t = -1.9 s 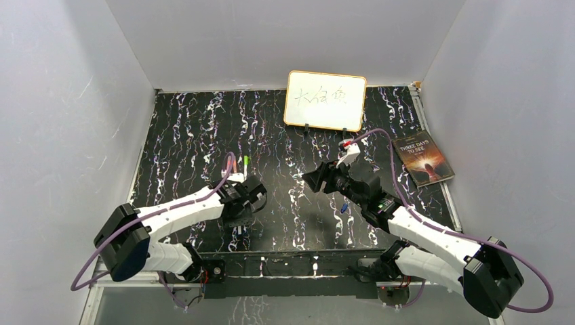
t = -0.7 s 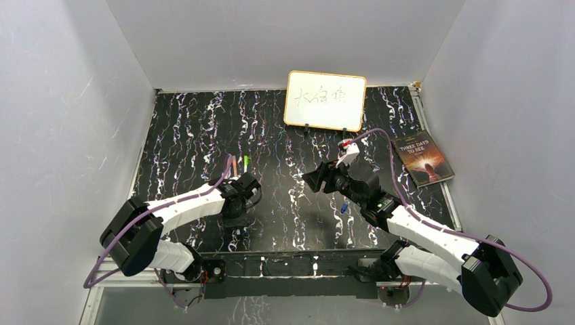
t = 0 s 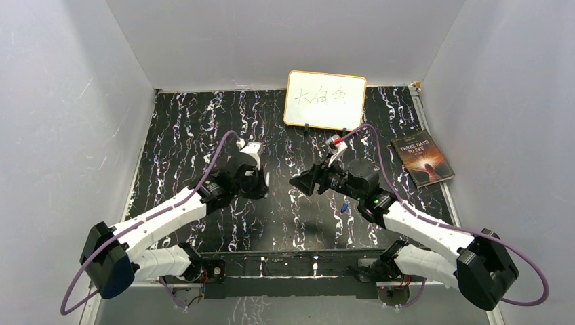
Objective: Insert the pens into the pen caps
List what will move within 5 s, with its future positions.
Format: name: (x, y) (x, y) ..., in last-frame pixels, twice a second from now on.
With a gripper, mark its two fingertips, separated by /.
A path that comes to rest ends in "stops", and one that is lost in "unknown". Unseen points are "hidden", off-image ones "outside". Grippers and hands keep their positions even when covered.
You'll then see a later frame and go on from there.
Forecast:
white pen: (267, 182) hidden hidden hidden hidden (285, 168) (286, 166) (287, 163) (287, 162) (287, 162) (297, 169)
blue pen cap: (344, 208) (344, 208) (344, 208) (344, 208) (344, 208) (344, 208) (344, 208) (344, 208) (344, 208) (344, 208) (333, 183)
robot's left gripper: (266, 190)/(267, 190) (285, 185)/(286, 185) (289, 187)/(290, 187) (290, 183)/(291, 184) (290, 178)/(294, 180) (290, 179)/(291, 180) (286, 175)/(287, 175) (289, 171)/(290, 171) stops
robot's right gripper: (290, 179)/(300, 173) (284, 173)/(293, 167) (285, 172)/(291, 168) (287, 171)/(288, 171) (287, 167)/(288, 167) (288, 169)/(292, 166) (326, 172)/(344, 177) (340, 195)/(356, 203) (341, 201)/(351, 206) (342, 204)/(348, 207) (343, 203)/(346, 204)

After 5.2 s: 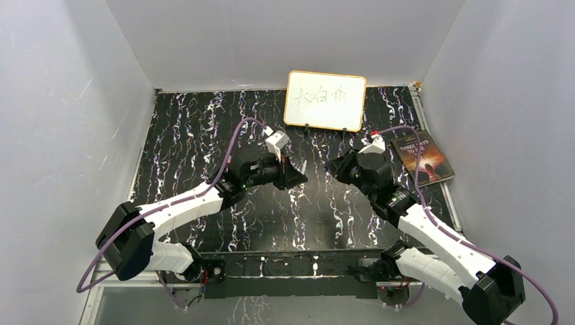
white pen: (303, 172) (307, 172) (306, 170) (306, 168) (306, 167) (306, 167) (306, 167) (307, 166) (309, 163) stops
blue pen cap: (327, 168) (314, 143) (310, 144) (309, 148) (308, 150) (308, 151) (307, 153) (309, 153) (312, 150) (314, 149) (317, 149)
robot's left gripper: (307, 178)/(308, 178) (314, 178)/(315, 178) (313, 178)/(313, 178) (313, 174)/(313, 174) (313, 175)/(313, 175) (313, 174)/(313, 175) (312, 173)/(312, 174) (312, 171)/(312, 171) (314, 168)/(315, 168) stops
robot's right gripper: (327, 162)/(330, 163) (315, 135)/(317, 135) (311, 137)/(313, 136) (310, 141)/(311, 141) (310, 142)/(311, 141) (309, 142)/(310, 142) (308, 147)/(309, 146) (309, 148)/(311, 147) (312, 147)/(313, 146) (314, 149)/(315, 148) (316, 150)/(317, 149)

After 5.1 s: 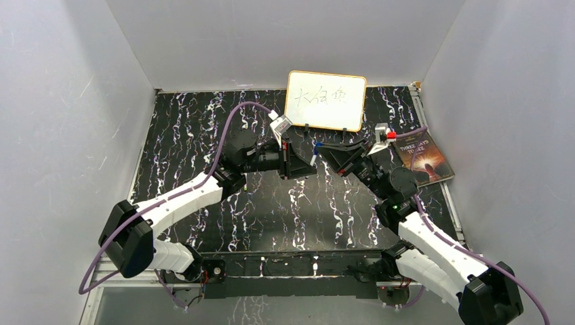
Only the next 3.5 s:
white pen: (312, 162) (308, 148) (297, 112) (269, 148) (251, 177) stops
blue pen cap: (317, 149) (312, 135) (295, 95) (274, 132) hidden hidden hidden (252, 164)
robot's left gripper: (316, 166)/(316, 167) (313, 143)/(313, 144) (305, 117)/(306, 117) (263, 165)/(264, 164) (252, 179)/(253, 179) (247, 179)/(253, 178) (255, 144)/(276, 145) unknown
robot's right gripper: (315, 149)/(317, 147) (308, 172)/(309, 171) (309, 195)/(310, 195) (317, 175)/(318, 175) stops

